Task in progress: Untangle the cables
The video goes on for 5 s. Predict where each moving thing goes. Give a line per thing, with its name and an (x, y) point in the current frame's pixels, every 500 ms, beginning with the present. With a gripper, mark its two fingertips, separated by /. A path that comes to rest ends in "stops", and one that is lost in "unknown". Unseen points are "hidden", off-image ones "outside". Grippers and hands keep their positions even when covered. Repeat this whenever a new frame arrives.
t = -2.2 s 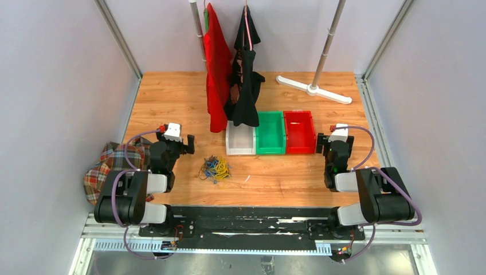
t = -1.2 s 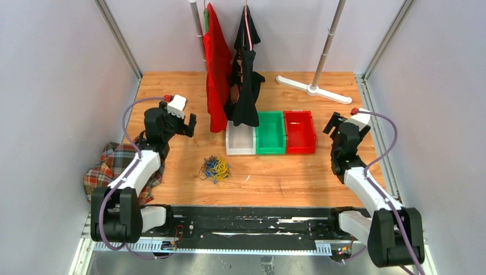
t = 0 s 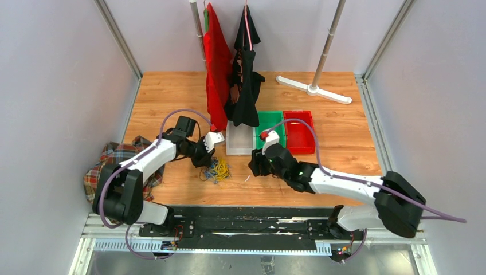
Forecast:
blue cable: (211, 166) (211, 167) (211, 168) (213, 167) (214, 168) (216, 168) (212, 171) (210, 167) (210, 163) (210, 158) (208, 142)
blue cable: (212, 172) (213, 175) (214, 176) (218, 178) (221, 177) (220, 180) (218, 182) (218, 182) (216, 178) (213, 174) (214, 173)
yellow cable bundle: (221, 170) (220, 171) (220, 172) (222, 175) (228, 174) (229, 177) (226, 181) (226, 179) (223, 174) (221, 170) (225, 170)
robot's left gripper: (211, 163)/(211, 164) (210, 163)/(210, 163) (214, 163)/(214, 163) (205, 163)/(205, 163) (196, 157)/(200, 169) (213, 152)/(215, 167) (219, 158)/(219, 166) (215, 155)/(215, 155) (209, 145)/(209, 145) (214, 144)/(214, 144) (215, 137)/(215, 137)
robot's right gripper: (249, 165)/(259, 160) (222, 166)/(231, 160) (217, 167)/(226, 161) (227, 169)/(227, 169) (231, 166)/(231, 166) (222, 164)/(222, 164) (216, 166)/(216, 166) (218, 160)/(226, 151) (211, 154)/(223, 143) (208, 148)/(220, 138) (210, 151)/(220, 144)

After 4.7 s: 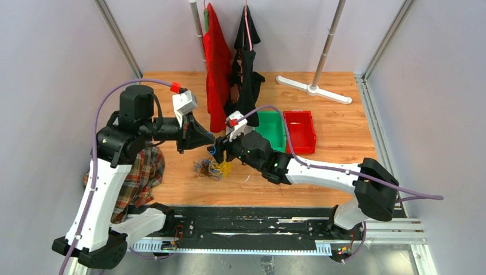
blue cable: (211, 152) (206, 135) (207, 126) (219, 127) (229, 125) (235, 123) (241, 130) (244, 133) (243, 135) stops
yellow cable bundle: (222, 169) (227, 171) (230, 172) stops
brown cable bundle: (204, 169) (209, 171) (212, 173) stops
robot's left gripper: (215, 140)/(215, 140) (212, 126)/(212, 126) (202, 97)/(202, 97) (215, 116)/(215, 116) (227, 114)/(227, 114) (236, 106)/(236, 106) (236, 114)/(236, 114) (243, 123)/(243, 123) (242, 127)/(247, 135) (235, 125)/(242, 141) (221, 167)/(223, 178)
robot's right gripper: (208, 148)/(219, 139) (214, 158)/(224, 151) (222, 173)/(230, 168) (229, 155)/(240, 149) (254, 140)/(264, 137) (260, 141)/(268, 139) (264, 144)/(271, 143) (266, 145)/(272, 144) (267, 146)/(276, 144) (267, 148)/(276, 145) (260, 157)/(266, 155)

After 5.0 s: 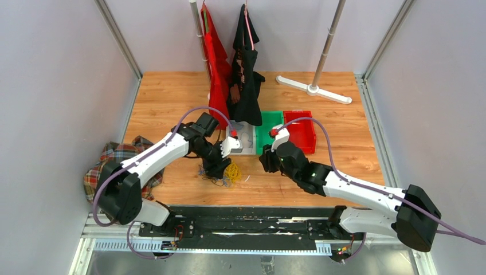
blue cable: (218, 175) (219, 178) (219, 179) (219, 179) (219, 179) (219, 174) (219, 178) (218, 183) (229, 187) stops
blue cable: (207, 170) (207, 172) (207, 172) (207, 172) (208, 172) (210, 168) (207, 172) (208, 177) (216, 181) stops
yellow cable bundle: (232, 172) (231, 174) (230, 174) (231, 174) (231, 174) (231, 166) (230, 174) (231, 178) (238, 183) stops
brown cable bundle: (213, 174) (213, 174) (212, 174) (212, 174) (213, 173) (213, 168) (210, 174) (212, 178) (220, 186) stops
robot's left gripper: (221, 168)/(223, 178) (220, 174)/(221, 178) (223, 164)/(223, 164) (218, 167)/(223, 176) (221, 175)/(221, 175) (221, 162)/(221, 162) (221, 167)/(221, 167) (219, 168)/(219, 169) (219, 164)/(223, 175) (230, 164)/(234, 171) (233, 164)/(234, 165)
robot's right gripper: (260, 158)/(266, 155) (258, 161)/(262, 158) (257, 160)/(260, 159) (255, 161)/(259, 158) (256, 160)/(258, 159) (244, 162)/(251, 157) (223, 168)/(231, 160) (229, 170)/(229, 169) (237, 175)/(237, 175) (235, 174)/(236, 173) (235, 171)/(236, 171)

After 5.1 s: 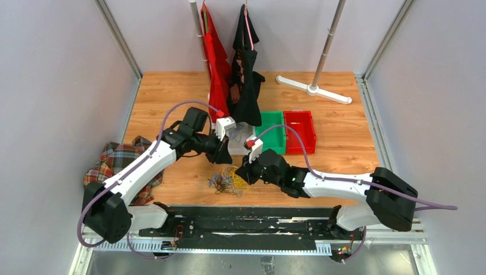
blue cable: (229, 184) (232, 186) (231, 182) (230, 182) (229, 182) (230, 182) (227, 180) (228, 174) (228, 170) (229, 155) (229, 141)
robot's left gripper: (232, 161)/(232, 161) (228, 151)/(229, 152) (227, 164)/(233, 171) (232, 162)/(235, 165) (233, 159)/(236, 162) (233, 163)/(233, 163) (233, 157)/(233, 157) (229, 148)/(229, 148) (228, 147)/(228, 147) (225, 136)/(225, 136) (218, 103)/(218, 103)
robot's right gripper: (236, 172)/(236, 171) (240, 175)/(240, 175) (237, 170)/(237, 170) (236, 170)/(237, 170) (236, 170)/(237, 170) (236, 170)/(237, 170) (234, 167)/(234, 167) (234, 172)/(241, 167) (224, 156)/(237, 146) (222, 155)/(230, 149) (218, 159)/(226, 152)

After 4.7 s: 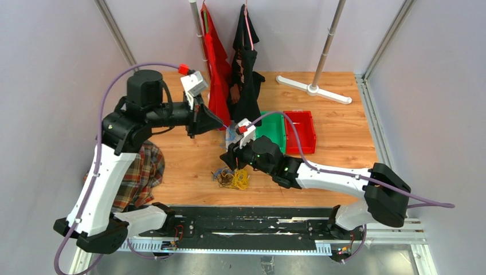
blue cable: (230, 147) (227, 136) (231, 128) (237, 126) (239, 127) (238, 133) stops
blue cable: (219, 175) (219, 175) (219, 175) (219, 175) (219, 175) (219, 175) (219, 175) (219, 175) (219, 174) (220, 168) (220, 158)
brown cable bundle: (226, 178) (226, 177) (227, 176) (228, 175) (228, 175) (228, 175) (228, 175) (228, 175) (228, 175) (226, 174) (222, 169)
robot's left gripper: (223, 123)/(223, 123) (215, 95)/(215, 95) (230, 114)/(230, 114) (240, 108)/(240, 108) (242, 107)/(242, 107) (238, 122)/(239, 124) (234, 118)/(242, 130) (219, 163)/(223, 174) (216, 171)/(217, 175) (217, 165)/(217, 165) (220, 147)/(220, 147)
robot's right gripper: (220, 156)/(228, 150) (219, 161)/(228, 154) (245, 145)/(259, 138) (259, 147)/(273, 142) (262, 147)/(276, 143) (263, 148)/(277, 144) (262, 150)/(275, 146) (257, 158)/(270, 153) (257, 160)/(265, 157) (258, 160)/(262, 158) (240, 155)/(252, 147)

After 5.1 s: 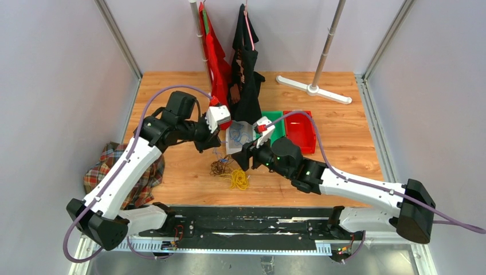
blue cable: (220, 156) (226, 147) (226, 146) (227, 143) (230, 138) (231, 117) (231, 97) (236, 123) (239, 131) (240, 133) (241, 137)
brown cable bundle: (221, 167) (223, 168) (225, 167) (227, 165) (229, 161) (234, 161) (240, 162) (245, 164) stops
robot's left gripper: (221, 144)/(221, 144) (225, 142)/(225, 142) (227, 141)/(227, 141) (229, 136)/(229, 136) (229, 119)/(229, 119) (224, 99)/(224, 99) (210, 76)/(210, 76) (228, 100)/(228, 100) (237, 110)/(237, 110) (237, 112)/(237, 112) (239, 124)/(243, 129)
robot's right gripper: (232, 155)/(243, 146) (221, 152)/(232, 143) (219, 148)/(229, 141) (215, 147)/(223, 143) (225, 153)/(232, 151) (233, 167)/(238, 164) (241, 176)/(242, 176) (246, 166)/(253, 164) (262, 157)/(272, 155) (267, 157)/(276, 155) (266, 158)/(276, 156)

